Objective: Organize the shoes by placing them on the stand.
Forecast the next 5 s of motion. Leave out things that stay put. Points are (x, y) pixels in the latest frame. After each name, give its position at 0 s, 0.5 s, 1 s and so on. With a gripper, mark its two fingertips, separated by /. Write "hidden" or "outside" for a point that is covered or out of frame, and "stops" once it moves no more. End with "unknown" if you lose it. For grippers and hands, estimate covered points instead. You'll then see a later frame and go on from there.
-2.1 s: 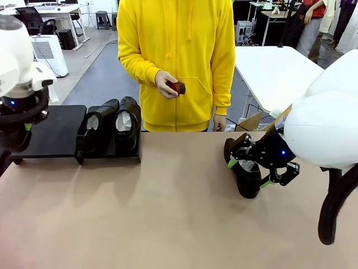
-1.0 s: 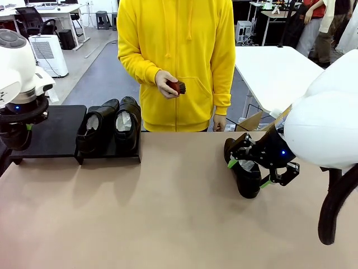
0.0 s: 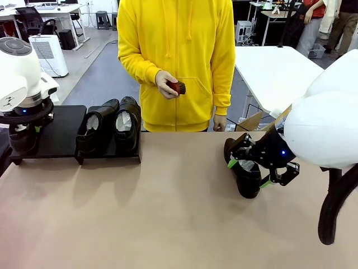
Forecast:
robot's left gripper: (37, 129)/(30, 128) (44, 122)/(22, 120) (45, 122)/(21, 119) (46, 122)/(22, 120) (65, 107)/(39, 104) (55, 111)/(26, 109) (62, 113)/(34, 110) stops
robot's right gripper: (259, 185)/(231, 165) (259, 185)/(231, 165) (259, 185)/(231, 165) (259, 185)/(231, 165) (260, 184)/(231, 165) (259, 168)/(230, 154) (258, 147)/(229, 147) (244, 163)/(217, 163) (239, 171)/(215, 170) (235, 171)/(222, 171) (234, 170)/(233, 170)

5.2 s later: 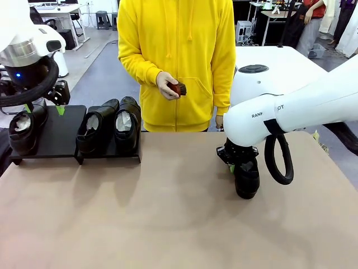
black leather shoe: (244, 168) (215, 177) (186, 204) (170, 211) stops
robot's left gripper: (61, 112)/(33, 109) (61, 112)/(33, 109) (61, 112)/(33, 109) (61, 112)/(33, 109) (61, 112)/(33, 109) (61, 112)/(33, 109) (61, 112)/(33, 109) (84, 129)/(57, 124) (118, 165)/(88, 161) (145, 190)/(117, 194) (159, 210)/(131, 213)
robot's right gripper: (234, 170)/(232, 170) (201, 179)/(200, 179) (168, 214)/(166, 214) (166, 209)/(155, 208) (174, 197)/(147, 193) (182, 197)/(149, 193) (180, 196)/(148, 192) (214, 190)/(182, 183) (286, 187)/(254, 166) (275, 188)/(242, 170) (276, 188)/(243, 170)

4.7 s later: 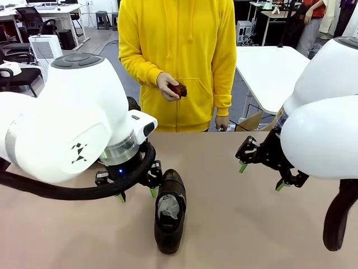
black leather shoe: (170, 211) (170, 211) (170, 211) (170, 211) (170, 211) (165, 203) (141, 160) (117, 117) (64, 77) (54, 73) (54, 94)
robot's left gripper: (155, 194)/(126, 199) (158, 217)/(131, 220) (165, 218)/(139, 220) (160, 213)/(135, 214) (162, 215)/(147, 215) (157, 215)/(156, 215) (154, 210)/(152, 209) (115, 130)/(114, 130) (40, 77)/(38, 77) (37, 80)/(36, 80) (29, 102)/(28, 102)

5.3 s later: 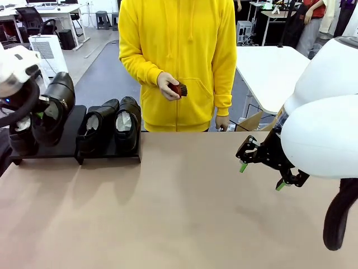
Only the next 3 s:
black leather shoe: (54, 109) (58, 120) (59, 122) (61, 123) stops
robot's left gripper: (40, 116)/(39, 116) (44, 125)/(43, 125) (46, 124)/(45, 124) (49, 124)/(47, 124) (53, 122)/(42, 122) (53, 105)/(27, 105) (50, 93)/(18, 95)

